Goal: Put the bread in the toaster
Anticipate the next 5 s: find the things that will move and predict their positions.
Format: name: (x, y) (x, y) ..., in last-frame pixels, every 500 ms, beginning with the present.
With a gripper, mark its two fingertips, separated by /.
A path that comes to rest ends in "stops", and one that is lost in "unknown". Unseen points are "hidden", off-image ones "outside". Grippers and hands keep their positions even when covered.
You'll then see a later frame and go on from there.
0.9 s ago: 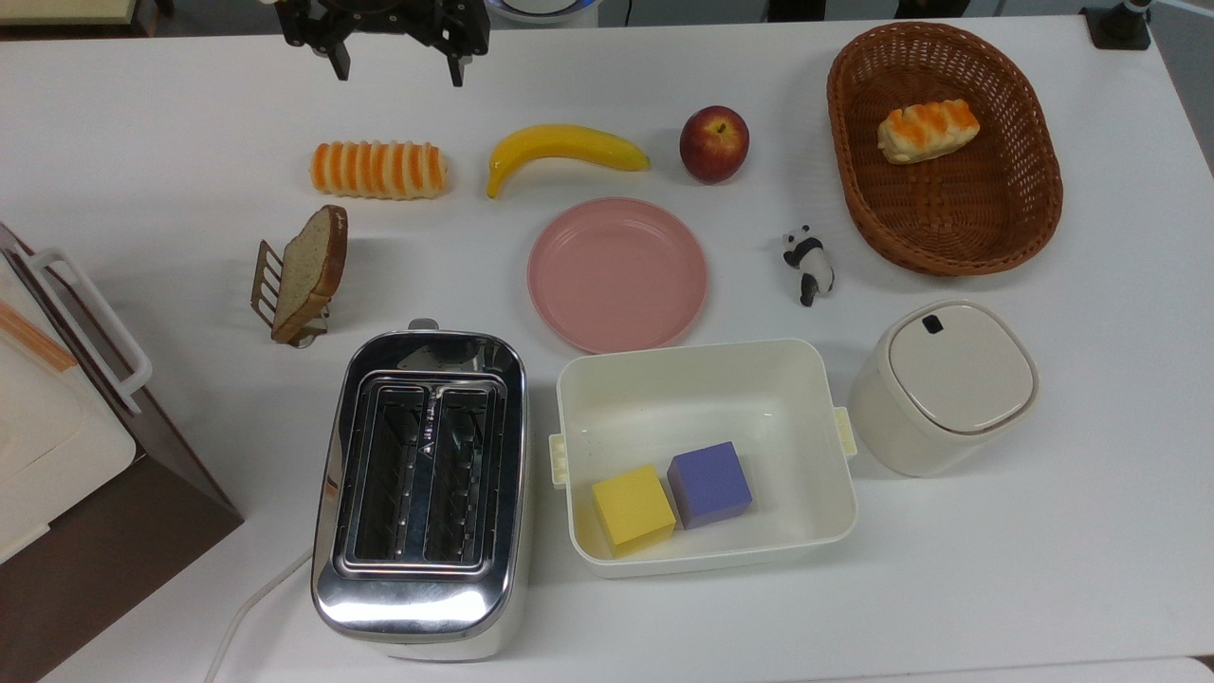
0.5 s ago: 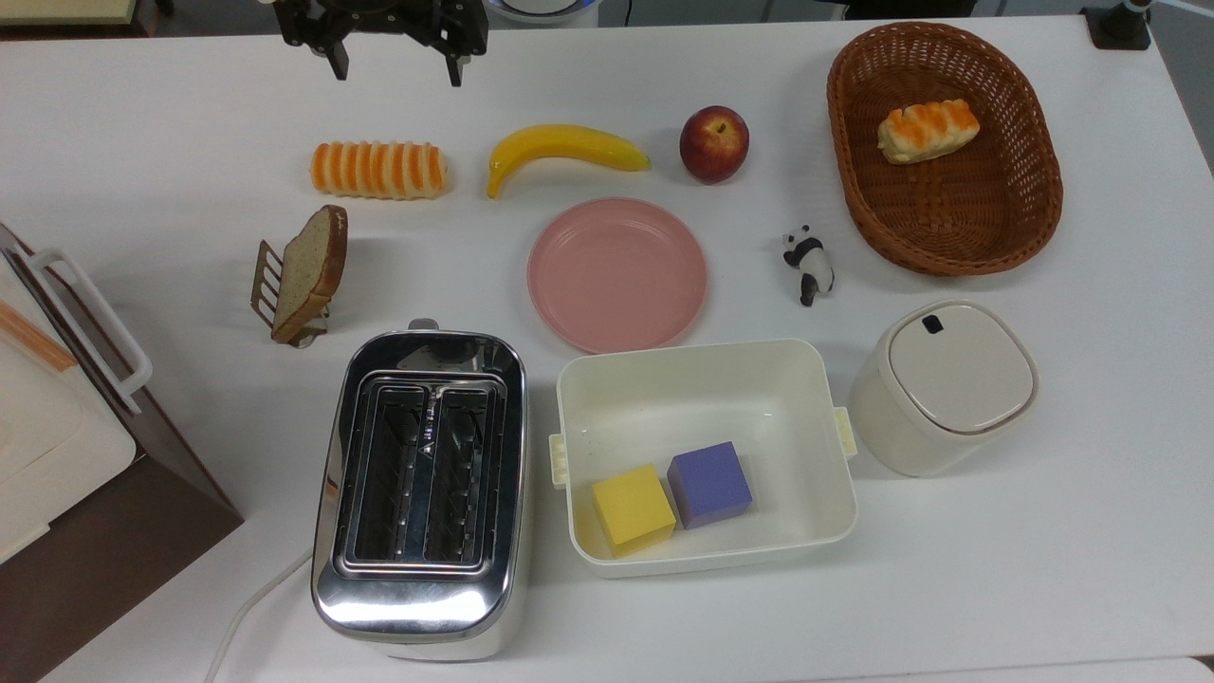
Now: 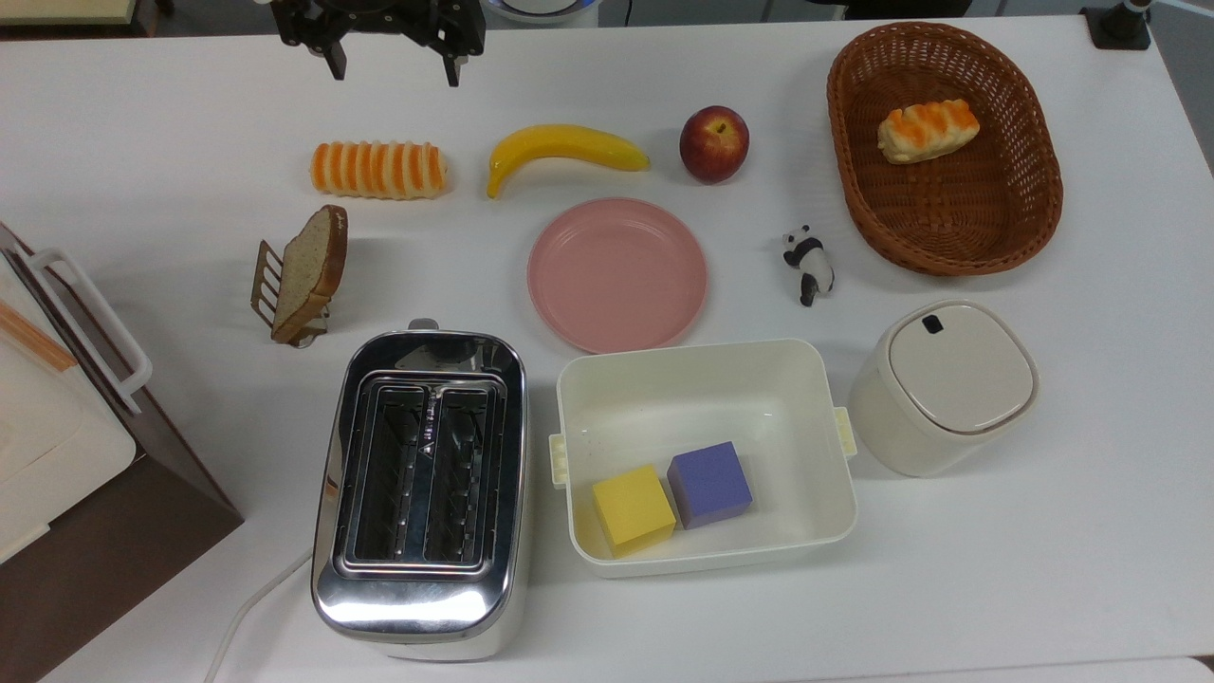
slice of bread: (311, 275) (311, 275) (311, 275) (311, 275) (311, 275) (311, 275) (307, 275) (273, 275) (237, 299) (233, 387) (318, 418)
gripper: (346, 70)/(451, 76) (346, 74)/(450, 78) (345, 73)/(450, 78) (341, 85)/(446, 90) (295, 96)/(402, 107) (261, 211)/(358, 222) (292, 235)/(348, 241) (287, 229)/(299, 231) (237, 223)/(249, 225) (247, 314)/(258, 317) (363, 357)/(374, 359)

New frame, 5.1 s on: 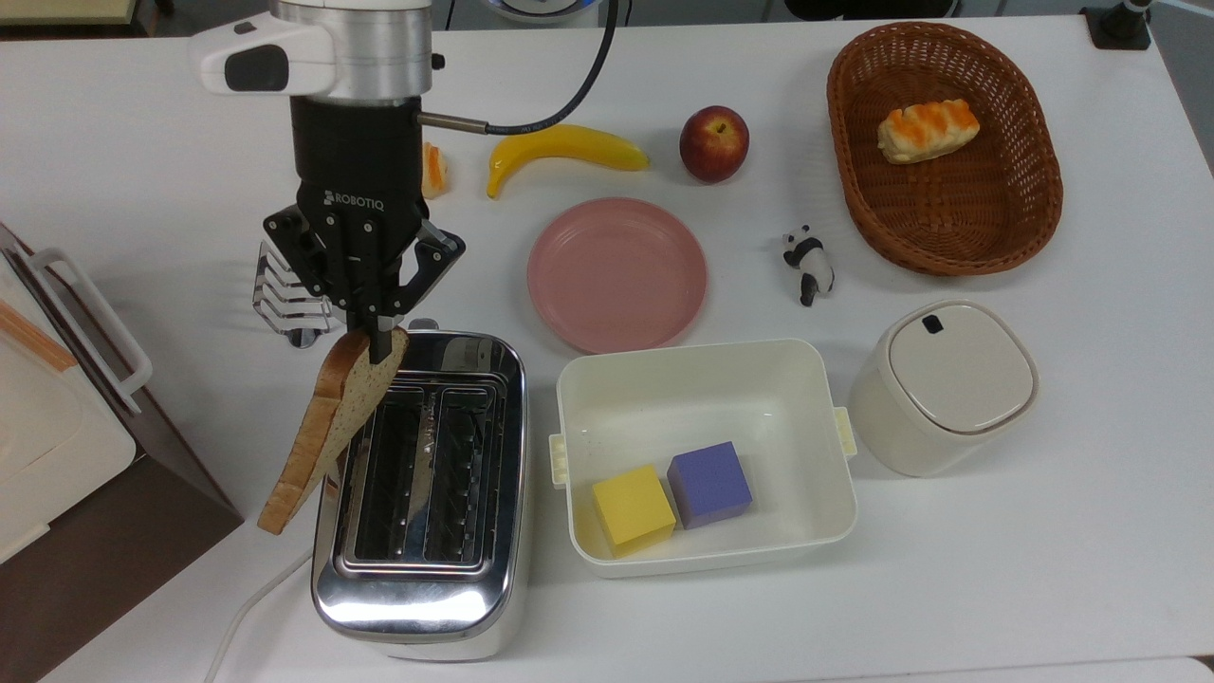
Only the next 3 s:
slice of bread: (334, 423) (354, 429) (402, 426) (419, 427) (394, 471) (401, 481) (404, 486)
gripper: (363, 356)/(375, 359) (365, 354)/(376, 357) (426, 349)/(437, 350) (419, 335)/(444, 338) (328, 322)/(425, 344) (349, 259)/(447, 282) (381, 89)/(484, 106)

